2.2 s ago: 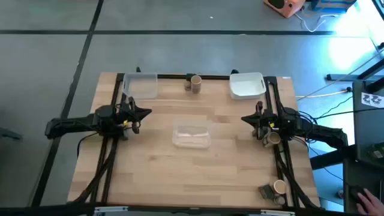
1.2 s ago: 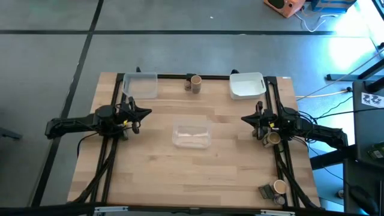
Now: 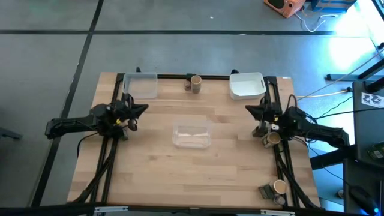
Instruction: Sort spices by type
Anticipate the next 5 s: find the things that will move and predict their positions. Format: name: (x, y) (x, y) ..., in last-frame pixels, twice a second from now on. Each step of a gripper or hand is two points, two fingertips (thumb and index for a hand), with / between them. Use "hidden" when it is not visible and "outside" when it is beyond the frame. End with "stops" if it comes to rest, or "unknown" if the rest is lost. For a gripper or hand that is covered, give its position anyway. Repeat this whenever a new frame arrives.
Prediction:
tan cardboard cylinder: (196, 84) (196, 84) (196, 84) (196, 84) (196, 84) (196, 84) (196, 84) (198, 83) (208, 78) (223, 77) (239, 79)
hand on the right: outside outside outside (220, 202)/(224, 197) (219, 202)/(223, 196) (216, 205)/(218, 196) (215, 206)/(216, 196) (216, 205)/(219, 198) (229, 208)/(234, 204) outside outside
robot's left gripper: (148, 105)/(148, 106) (146, 99)/(146, 99) stops
robot's right gripper: (246, 106)/(246, 106) (237, 93)/(237, 92) (217, 78)/(217, 78) (200, 84)/(204, 77) (195, 83)/(201, 72) (191, 83)/(198, 72) (192, 86)/(198, 76) (194, 83)/(199, 75) (203, 76)/(209, 68) (225, 72)/(232, 64) (240, 73)/(249, 69)

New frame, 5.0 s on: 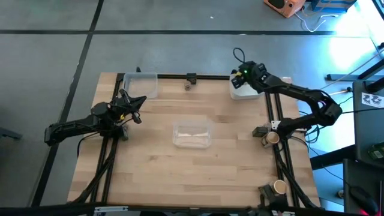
tan cardboard cylinder: (239, 79) (249, 80) (252, 80) (253, 80) (254, 80) (254, 80) hidden hidden hidden hidden hidden
hand on the right: outside outside outside outside (266, 211)/(272, 206) (252, 210)/(254, 205) outside outside outside outside outside
robot's left gripper: (146, 97)/(146, 97) (146, 97)/(146, 97) (146, 97)/(146, 97) (146, 96)/(147, 98) (144, 93)/(148, 100) (149, 83)/(155, 89) (170, 73)/(174, 80) (185, 63)/(188, 72) (190, 67)/(192, 75) (191, 72)/(192, 79) (190, 73)/(192, 79)
robot's right gripper: (240, 73)/(249, 69) (247, 75)/(257, 72) (247, 76)/(259, 73) (249, 72)/(261, 67) (230, 71)/(240, 63) (217, 74)/(225, 65) (214, 77)/(221, 68) (214, 81)/(221, 73) stops

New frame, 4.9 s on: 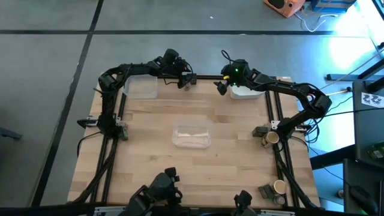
small black spice tin: (191, 79) (191, 79) (191, 74) (180, 71) (160, 72) (152, 77) (151, 80) (151, 83) stops
robot's left gripper: (191, 72)/(192, 79) (190, 75)/(191, 80) (190, 71)/(191, 75) (179, 64)/(181, 68) (156, 66)/(159, 69) (146, 73)/(150, 75) (145, 79)/(150, 81) (147, 82)/(151, 83) (148, 82)/(155, 85) (147, 72)/(155, 77) (166, 71)/(172, 77)

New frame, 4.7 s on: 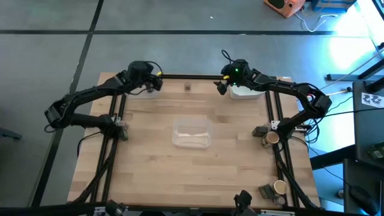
small glass spice shaker: (188, 87) (188, 87) (188, 87) (188, 87) (188, 87) (187, 86) (186, 89) (185, 105) (185, 128) stops
robot's left gripper: (153, 70)/(161, 75) (175, 76)/(181, 82) (186, 78)/(190, 85) (187, 80)/(191, 87) (187, 82)/(190, 89) (188, 82)/(190, 87) (186, 82)/(188, 87) (189, 101)/(190, 108) (191, 122)/(191, 128) (189, 124)/(190, 130) (188, 125)/(190, 131)

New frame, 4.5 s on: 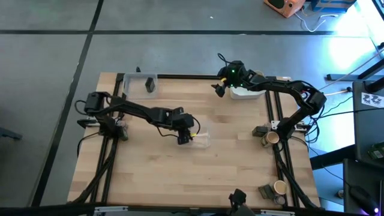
robot's left gripper: (189, 124)/(190, 130) (188, 125)/(190, 131) (188, 125)/(189, 132) (188, 121)/(190, 131) (174, 119)/(177, 129) (165, 116)/(168, 126) (171, 106)/(174, 115) stops
robot's right gripper: (212, 85)/(218, 76) (212, 85)/(218, 76) (212, 85)/(218, 76) (212, 85)/(218, 76) (212, 85)/(218, 76) (212, 87)/(217, 78) (225, 104)/(229, 92) (242, 126)/(246, 114) (253, 133)/(258, 120) (257, 136)/(261, 124) (258, 136)/(262, 124)

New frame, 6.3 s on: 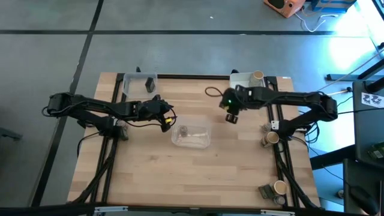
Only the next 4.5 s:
small black spice tin: (226, 105) (217, 105) (209, 105) (205, 106) stops
robot's left gripper: (174, 107)/(177, 116) (174, 107)/(177, 116) (174, 107)/(177, 116) (175, 107)/(178, 116) (177, 105)/(180, 114) (182, 103)/(185, 112) (196, 99)/(198, 107) (205, 99)/(206, 107) (204, 101)/(205, 107) (204, 99)/(205, 103)
robot's right gripper: (227, 107)/(229, 103) (210, 100)/(211, 95) (208, 107)/(208, 102) (205, 109)/(206, 101) (218, 110)/(219, 99) (222, 112)/(225, 102) (222, 115)/(226, 106) stops

